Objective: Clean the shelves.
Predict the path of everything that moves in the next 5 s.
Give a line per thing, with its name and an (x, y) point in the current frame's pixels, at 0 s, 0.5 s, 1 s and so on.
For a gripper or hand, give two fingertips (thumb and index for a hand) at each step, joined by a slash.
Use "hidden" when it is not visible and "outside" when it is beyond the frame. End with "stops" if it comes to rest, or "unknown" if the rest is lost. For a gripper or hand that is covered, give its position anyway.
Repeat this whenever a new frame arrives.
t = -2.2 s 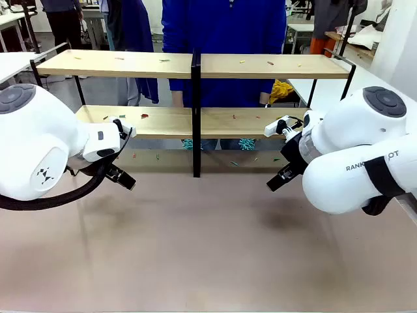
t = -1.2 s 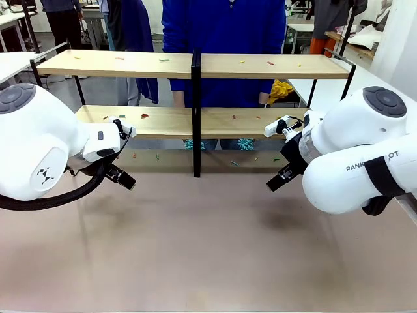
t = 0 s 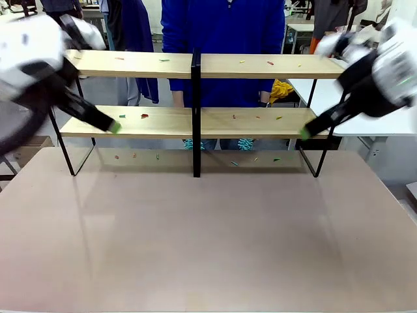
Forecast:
turquoise microfiber duster: (247, 135) (248, 134) (240, 104) (223, 48) (231, 5) (237, 1) (238, 1) (248, 2) (257, 9) (259, 16) (258, 18)
hand on the right: (254, 127)/(257, 134) (255, 126)/(258, 133) (238, 95)/(237, 106) (227, 36)/(222, 43) (227, 0)/(223, 4) (243, 0)/(237, 1) (243, 0)/(238, 3) (242, 5)/(238, 11) (244, 14)/(238, 21) (246, 21)/(239, 25) (248, 23)/(240, 27)
robot's left gripper: (118, 133)/(91, 115) (113, 112)/(83, 100) (122, 68)/(83, 66) (99, 70)/(59, 55) (79, 25)/outside (83, 31)/(43, 6) (82, 27)/(42, 14) (89, 36)/(50, 28) (96, 50)/(58, 43) stops
robot's right gripper: (331, 121)/(301, 134) (346, 113)/(312, 120) (321, 65)/(280, 68) (326, 49)/(283, 54) (325, 55)/(282, 60) (323, 59)/(281, 64) (320, 63)/(279, 68) (321, 64)/(280, 69) (320, 64)/(280, 70) (313, 49)/(274, 61) (323, 36)/(280, 48)

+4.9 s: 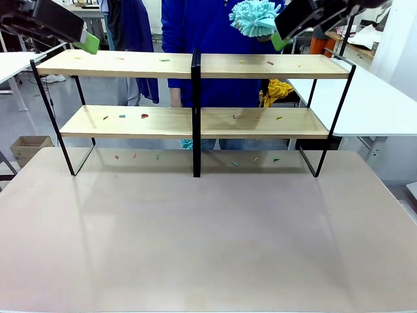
turquoise microfiber duster: (258, 18) (258, 18) (258, 18) (261, 18) (266, 18) stops
robot's right gripper: (320, 32)/(277, 44) (339, 52)/(295, 63) (348, 47)/(303, 51) (350, 32)/(305, 36) (349, 32)/(304, 35) (349, 31)/(304, 35) (343, 40)/(302, 35) (337, 48)/(306, 23) (314, 44)/(295, 9) (290, 41)/(278, 6) (282, 33)/(277, 15)

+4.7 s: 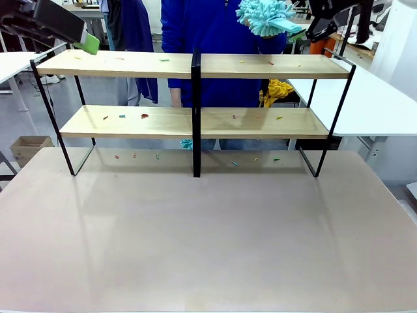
turquoise microfiber duster: (268, 18) (268, 18) (267, 20) (270, 16) (276, 9) hidden hidden hidden hidden hidden hidden
turquoise microfiber duster: (188, 135) (188, 135) (189, 135) (193, 135) (199, 136) hidden hidden hidden hidden (236, 89) (215, 40)
hand on the left: (184, 127)/(180, 133) (184, 127)/(180, 133) (185, 127)/(181, 133) (189, 128)/(185, 136) (196, 131)/(192, 140) (192, 141)/(186, 148) (189, 146)/(182, 153) (200, 129)/(194, 136) (211, 111)/(205, 120) (220, 93)/(216, 105) (208, 47)/(204, 56)
hand on the right: (253, 20)/(246, 23) (253, 20)/(247, 23) (256, 21)/(249, 25) (261, 57)/(257, 62) (267, 114)/(269, 121) (259, 137)/(263, 144) (248, 145)/(253, 151) (246, 124)/(246, 131) (243, 102)/(239, 111) (240, 85)/(233, 92) (252, 110)/(251, 118)
robot's right gripper: (289, 39)/(277, 3) (283, 30)/(279, 18) (281, 27)/(280, 23) (277, 33)/(276, 28) (287, 19)/(286, 13) outside outside outside outside outside outside

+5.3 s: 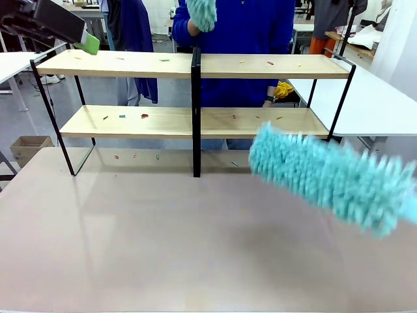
turquoise microfiber duster: (362, 188) (352, 204) (319, 170) (338, 197) (357, 224) (376, 251) (377, 249) (359, 218) (339, 194) (297, 151) (263, 127)
turquoise microfiber duster: (202, 10) (223, 38) (257, 42) (272, 39) (287, 37) (302, 34) (304, 27) (267, 65) (208, 134) (181, 135) hidden
yellow paper scrap: (242, 62) (242, 62) hidden hidden hidden hidden (339, 186) hidden hidden (339, 186) (339, 186)
red paper scrap: (270, 63) (271, 63) (276, 64) (287, 93) (297, 122) (308, 150) (314, 168) (314, 168) (314, 168) hidden (314, 168)
yellow paper scrap: (300, 65) (300, 65) (300, 65) (309, 94) (318, 123) (327, 152) (332, 169) (332, 169) (332, 169) hidden (332, 169)
hand on the left: (201, 20)/(197, 27) (225, 11)/(230, 16) (247, 10)/(251, 18) (256, 12)/(259, 21) (265, 14)/(268, 23) (274, 16)/(276, 25) (270, 22)/(271, 30) (237, 62)/(235, 69) (196, 116)/(192, 124) (179, 133)/(174, 140) (178, 144)/(174, 149)
hand on the right: (259, 126)/(262, 134) (260, 127)/(262, 134) (262, 127)/(265, 135) (264, 127)/(267, 135) (267, 127)/(270, 135) (270, 127)/(272, 135) (271, 127)/(274, 135) (270, 127)/(272, 135) (262, 128)/(265, 136) (251, 134)/(254, 142) (246, 143)/(248, 149)
robot's right gripper: outside outside (363, 193)/(360, 192) (385, 222)/(383, 221) outside outside outside outside (403, 217)/(401, 217) (328, 165)/(325, 164) (286, 136)/(283, 134)

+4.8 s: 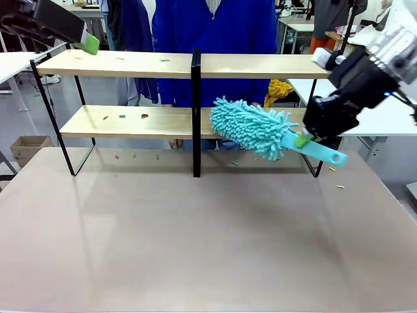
turquoise microfiber duster: (272, 134) (249, 116) (265, 116) (282, 117) (298, 117) (320, 139) (384, 170) (405, 26) (408, 18) (405, 23) (400, 31)
turquoise microfiber duster: hidden hidden hidden hidden (163, 29) (142, 29) (108, 27) (76, 31) (64, 48) (112, 67) (175, 88)
yellow paper scrap: (78, 58) (78, 58) (78, 58) (78, 58) (78, 58) (78, 58) (78, 58) (73, 78) (87, 172) (90, 195) (91, 200)
orange-pink paper scrap: (119, 59) (119, 59) (119, 59) (119, 59) (119, 59) (119, 59) hidden hidden (87, 200) stops
green paper scrap: (165, 60) (165, 60) (165, 60) (165, 60) (165, 60) hidden hidden hidden (97, 185) stops
hand on the left: (180, 145)/(175, 149) (175, 143)/(172, 149) (170, 96)/(167, 101) (166, 48)/(162, 53) (162, 1)/(156, 6) (144, 1)/(137, 5) (120, 1)/(113, 3) outside (51, 10)/(44, 14) (90, 34)/(89, 44) (140, 65)/(145, 82)
hand on the right: (246, 142)/(249, 149) (245, 145)/(248, 149) (248, 138)/(251, 144) (252, 132)/(255, 139) (255, 126)/(258, 134) (251, 126)/(254, 134) (247, 126)/(250, 134) (242, 129)/(242, 138) (240, 127)/(242, 135) (246, 127)/(248, 135) (253, 127)/(256, 135)
robot's right gripper: (299, 145)/(295, 144) (272, 130)/(268, 128) (270, 134)/(266, 132) (314, 136)/(310, 134) (309, 133)/(305, 130) (303, 149)/(300, 146) outside outside outside outside outside

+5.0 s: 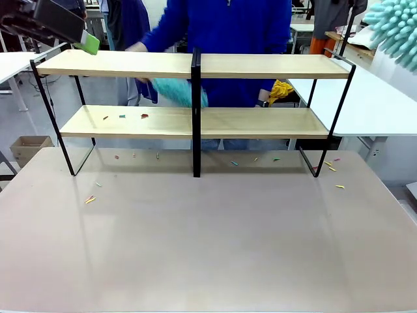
turquoise microfiber duster: (400, 31) (371, 110) (341, 188) (323, 200) (226, 158) (191, 143) (176, 138) (160, 134) (160, 124) (156, 121) (139, 127)
turquoise microfiber duster: (175, 88) hidden hidden hidden hidden hidden (218, 122) (241, 144) (277, 149) (295, 147) (290, 140)
green paper scrap: (276, 160) hidden hidden hidden hidden hidden (276, 160) hidden hidden (315, 156) (315, 156)
hand on the left: (140, 65)/(145, 82) (161, 100)/(162, 112) (183, 135)/(180, 143) (187, 142)/(184, 149) (192, 124)/(187, 131) (206, 108)/(202, 116) (220, 95)/(216, 104) outside outside outside outside
hand on the right: (253, 127)/(256, 135) (253, 134)/(256, 141) (253, 140)/(257, 146) (254, 142)/(258, 149) (260, 130)/(263, 138) outside outside outside outside outside outside
robot's right gripper: outside outside outside (404, 232)/(404, 233) (268, 179)/(265, 179) (239, 175)/(236, 175) (205, 163)/(201, 163) (178, 159)/(174, 158) (175, 148)/(171, 147) (167, 143)/(163, 142) (151, 150)/(147, 149)

